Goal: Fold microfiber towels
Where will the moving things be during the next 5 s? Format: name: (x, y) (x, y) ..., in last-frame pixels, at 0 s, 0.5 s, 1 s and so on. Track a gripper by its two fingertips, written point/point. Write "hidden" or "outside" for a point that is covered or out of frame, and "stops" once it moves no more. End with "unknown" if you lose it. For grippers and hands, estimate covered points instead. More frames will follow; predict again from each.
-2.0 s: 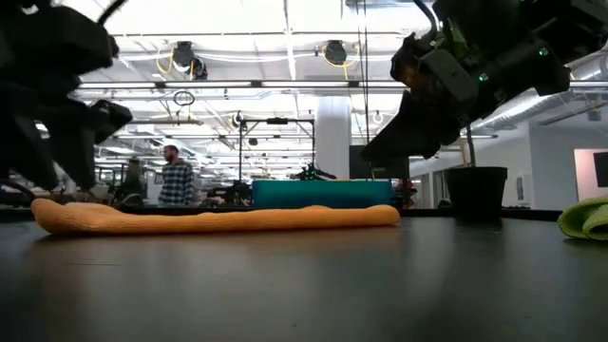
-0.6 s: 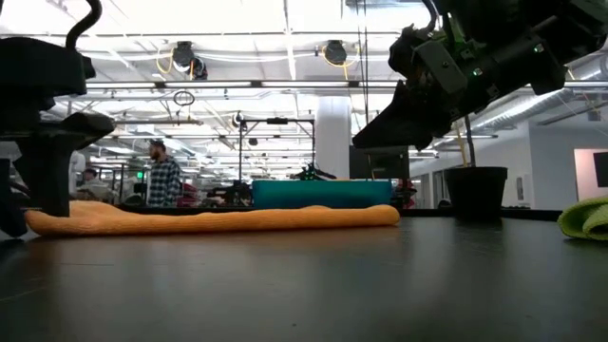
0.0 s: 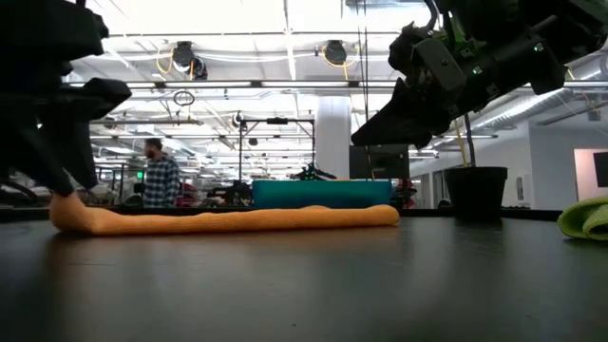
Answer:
orange microfiber towel: (217, 219) (215, 219) (206, 210) (198, 201) (196, 197) (197, 195) (198, 198) (199, 195) (199, 194) (196, 191) (185, 174)
left gripper: (69, 196)/(93, 187) (19, 231)/(94, 205) (76, 200)/(123, 182) (134, 168)/(151, 159) (161, 154)/(167, 148) (167, 151)/(173, 145) (117, 166)/(140, 158) (78, 212)/(99, 189) (89, 220)/(98, 196) (90, 211)/(95, 203) (81, 181)/(86, 174)
right gripper: (351, 139)/(356, 143) (351, 139)/(356, 143) (279, 134)/(287, 141) (206, 128)/(219, 139) (177, 130)/(187, 140) (175, 136)/(182, 141) (179, 145)/(184, 150) (176, 137)/(180, 141) (175, 134)/(180, 139) (172, 131)/(177, 137) (161, 120)/(168, 126)

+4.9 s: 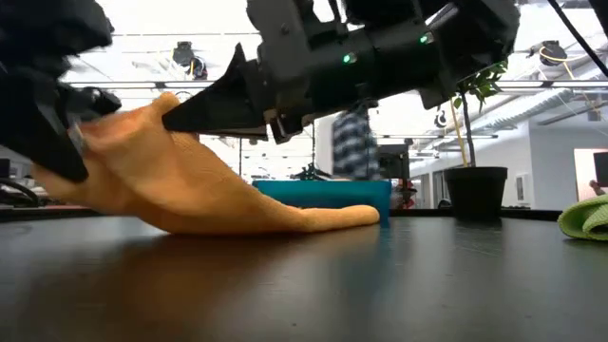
orange microfiber towel: (187, 182) (175, 143) (182, 133) (219, 170) (240, 195) (237, 204) (237, 203) (234, 206) (230, 217) stops
left gripper: (81, 181)/(86, 174) outside outside outside (228, 157)/(232, 153) (222, 184)/(227, 181) (224, 177)/(229, 173) (226, 181)/(232, 178) (218, 140)/(226, 133) (224, 119)/(229, 114) (231, 125)/(236, 119)
right gripper: (161, 120)/(168, 126) outside outside outside (322, 161)/(327, 164) (312, 176)/(316, 179) (311, 183)/(315, 186) (316, 198)/(322, 201) (327, 170)/(335, 173) (327, 154)/(333, 161) (326, 149)/(333, 156)

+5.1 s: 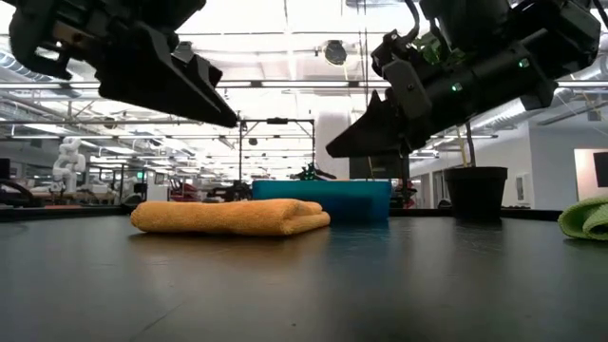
orange microfiber towel: (230, 217) (230, 217) (230, 217) (231, 216) (222, 199) (212, 178) (201, 158) (256, 135) (310, 112) (322, 141) (320, 152)
left gripper: (232, 126)/(237, 120) (252, 189)/(270, 170) (268, 230)/(285, 196) (267, 236)/(272, 216) (259, 198)/(263, 185) (251, 151)/(256, 140) (243, 105)/(249, 95) (261, 93)/(266, 86) (279, 82)/(284, 78) (289, 118)/(294, 114) (288, 135)/(292, 130)
right gripper: (326, 148)/(333, 155) (323, 143)/(330, 150) (324, 139)/(330, 148) (327, 133)/(332, 140) (313, 151)/(319, 157) (295, 175)/(302, 179) (276, 199)/(285, 201) (313, 144)/(320, 146) (350, 89)/(354, 91) (354, 116)/(359, 119) (349, 134)/(354, 137)

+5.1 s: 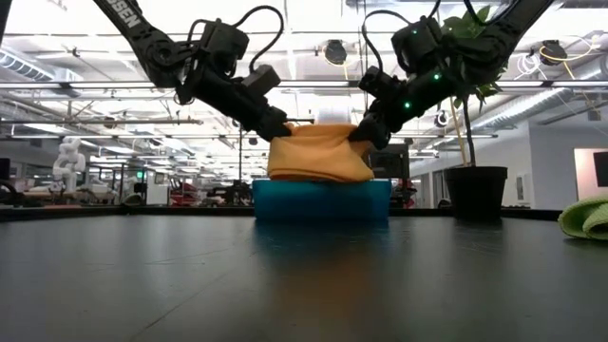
orange microfiber towel: (319, 154) (321, 169) (319, 171) (320, 171) (321, 173) stops
left gripper: (287, 137)/(292, 132) (281, 167)/(287, 159) (263, 177)/(276, 163) (253, 170)/(268, 156) (238, 123)/(250, 112) (223, 76)/(231, 68) (210, 45)/(216, 40) (205, 82)/(210, 75) (201, 120)/(207, 112) (202, 130)/(207, 122) (203, 129)/(208, 122)
right gripper: (348, 137)/(352, 140) (345, 161)/(354, 166) (343, 165)/(366, 179) (353, 164)/(377, 177) (395, 153)/(412, 162) (437, 141)/(448, 147) (485, 140)/(491, 143) (560, 183)/(564, 184) (601, 211)/(606, 211) (594, 209)/(606, 209) (599, 202)/(606, 203)

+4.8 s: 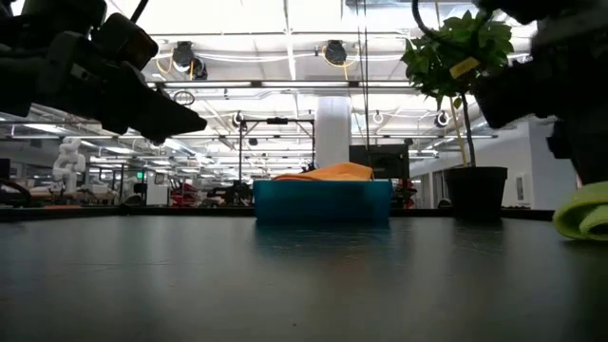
green microfiber towel: (587, 214) (604, 224) (537, 166) (408, 95) (407, 92) (407, 88) (405, 87) (401, 96) (401, 99) (402, 103) (268, 110)
left gripper: (202, 130)/(207, 123) (204, 128)/(210, 122) (228, 82)/(232, 75) (272, 50)/(269, 28) (299, 40)/(294, 18) (325, 29)/(320, 8) (348, 18)/(341, 0) (354, 38)/(354, 2) (360, 33)/(360, 17) (332, 15)/(332, 7) outside
right gripper: (594, 200)/(604, 201) (606, 205)/(606, 205) (508, 120)/(521, 120) (392, 0)/(399, 0) (393, 0)/(400, 0) (394, 0)/(401, 0) (393, 0)/(400, 0) (385, 0)/(393, 0) (384, 0)/(391, 0) (388, 3)/(396, 7) (386, 44)/(392, 31)

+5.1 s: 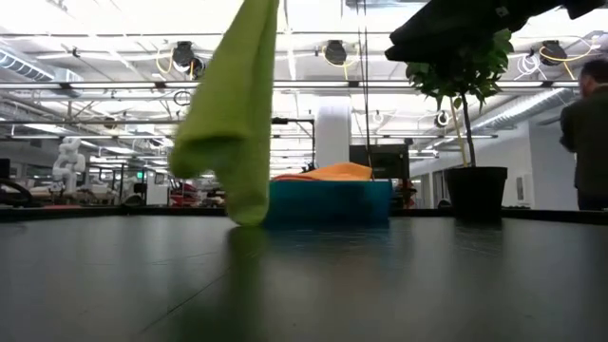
green microfiber towel: (235, 112) (292, 91) (243, 140) (256, 149) (267, 132) (298, 128) (320, 132) (330, 139) (340, 147) (344, 150) (345, 149)
left gripper: outside outside outside outside outside outside outside outside (306, 121)/(334, 89) (314, 125)/(341, 92) (314, 131)/(326, 116)
right gripper: (385, 54)/(390, 36) (365, 83)/(371, 70) (340, 53)/(351, 28) (314, 55)/(315, 27) (320, 39)/(318, 27) (338, 20)/(338, 14) (345, 19)/(345, 14) (345, 30)/(345, 24) (344, 41)/(344, 35) (344, 45)/(344, 38) (344, 50)/(345, 43)

